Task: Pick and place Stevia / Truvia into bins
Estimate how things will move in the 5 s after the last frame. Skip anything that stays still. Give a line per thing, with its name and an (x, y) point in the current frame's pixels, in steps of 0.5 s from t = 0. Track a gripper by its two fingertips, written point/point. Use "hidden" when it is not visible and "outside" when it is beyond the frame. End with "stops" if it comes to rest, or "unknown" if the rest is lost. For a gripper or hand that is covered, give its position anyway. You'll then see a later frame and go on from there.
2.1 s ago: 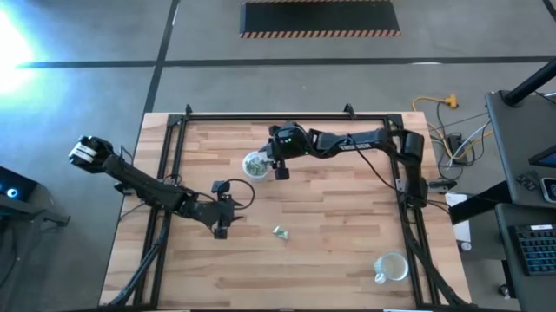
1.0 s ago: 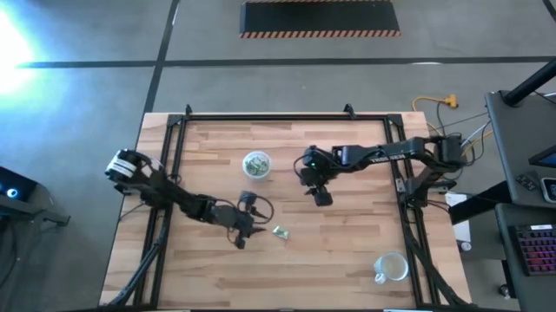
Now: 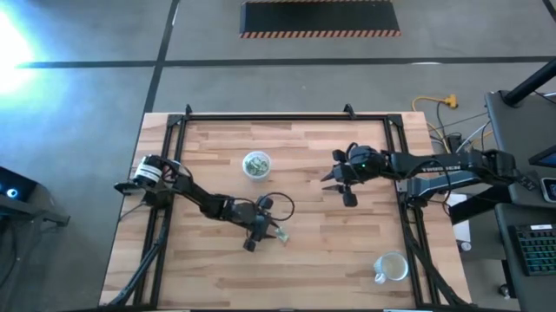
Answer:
green and white sweetener packet: (281, 235) (282, 227) (283, 219) (280, 208) (271, 192) (262, 175) (257, 168) stops
robot's left gripper: (279, 227)/(276, 236) (277, 232)/(277, 232) (278, 226)/(278, 226) (274, 198)/(274, 198) (251, 167)/(251, 167) (248, 164)/(248, 164) (249, 164)/(249, 164) (248, 163)/(249, 164) (248, 158)/(251, 165) (249, 155)/(253, 162) (259, 157)/(261, 163)

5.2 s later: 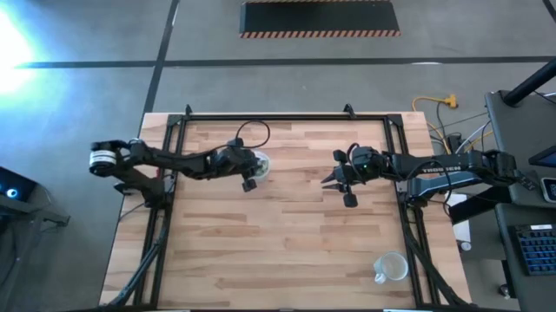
robot's left gripper: (259, 159)/(261, 165) (260, 157)/(261, 161) (261, 152)/(262, 156) (235, 150)/(236, 154) (218, 156)/(219, 161) (217, 164)/(218, 169) (220, 172)/(220, 176) (220, 172)/(220, 177) (220, 175)/(221, 180) stops
robot's right gripper: (322, 187)/(321, 184) (322, 188)/(322, 184) (318, 183)/(317, 179) (334, 164)/(334, 160) (347, 165)/(347, 161) (347, 175)/(347, 172) (346, 189)/(346, 186) (354, 186)/(353, 182) stops

